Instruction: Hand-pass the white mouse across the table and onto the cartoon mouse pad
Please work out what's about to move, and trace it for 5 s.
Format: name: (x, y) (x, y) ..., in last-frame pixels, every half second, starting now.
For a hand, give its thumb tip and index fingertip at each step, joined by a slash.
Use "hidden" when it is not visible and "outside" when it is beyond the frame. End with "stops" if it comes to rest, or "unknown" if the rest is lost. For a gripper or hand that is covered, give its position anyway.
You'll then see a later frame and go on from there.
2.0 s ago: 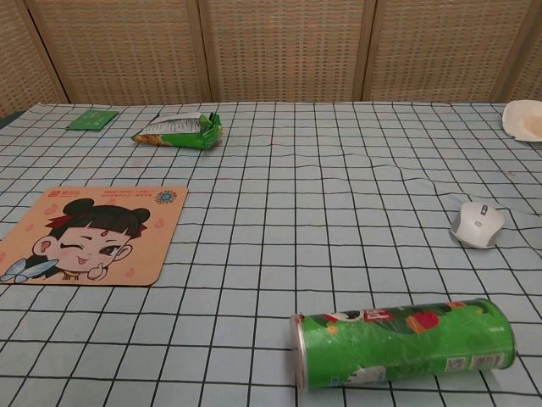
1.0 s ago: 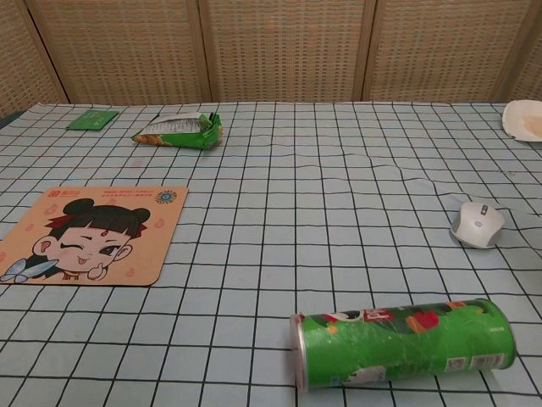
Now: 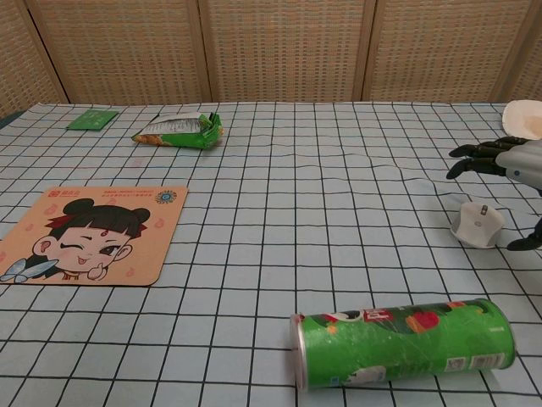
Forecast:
white computer mouse: (478, 225) (478, 225) (478, 225) (476, 225) (449, 211) (402, 183) (310, 192) (278, 221) (259, 233) (258, 238) (253, 239)
right robot hand: (509, 247)/(449, 176) (509, 246)/(453, 189) (497, 252)/(450, 207) (488, 252)/(452, 217) (460, 238)/(427, 202) (415, 212)/(381, 176) (326, 223)/(286, 189) (296, 248)/(255, 220) (279, 258)/(236, 232) (281, 256)/(236, 232) (311, 218)/(266, 183)

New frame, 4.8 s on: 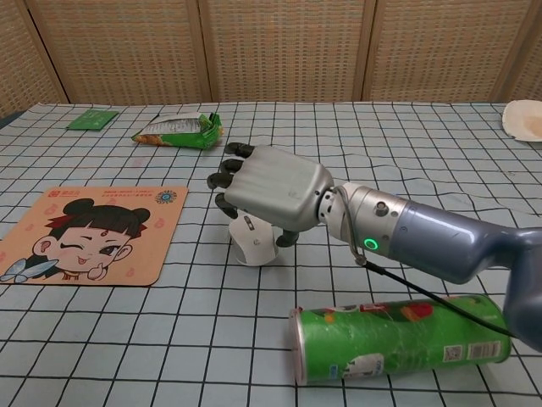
white computer mouse: (253, 239) (253, 240) (253, 240) (253, 240) (253, 240) (253, 240) (253, 240) (253, 239) (246, 228) (166, 215) (97, 218)
left robot hand: outside outside outside outside (21, 195)/(81, 98) (115, 221)/(183, 151) (188, 242)/(258, 191) (219, 250)/(277, 214) (226, 241)/(268, 219) (143, 225)/(188, 206) (71, 224)/(120, 209)
right robot hand: (279, 242)/(235, 215) (357, 182)/(313, 135) (484, 162)/(452, 87) outside outside outside outside outside outside outside outside

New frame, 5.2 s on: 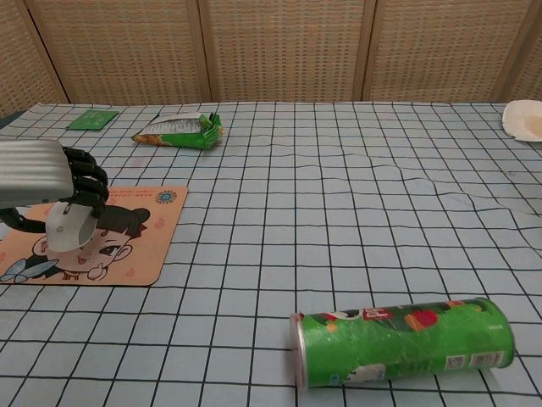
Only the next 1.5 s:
white computer mouse: (72, 223) (81, 243) (86, 243) (87, 242)
left robot hand: (45, 228)/(96, 214) (53, 245)/(105, 232) (57, 225)/(127, 199) (56, 217)/(118, 144)

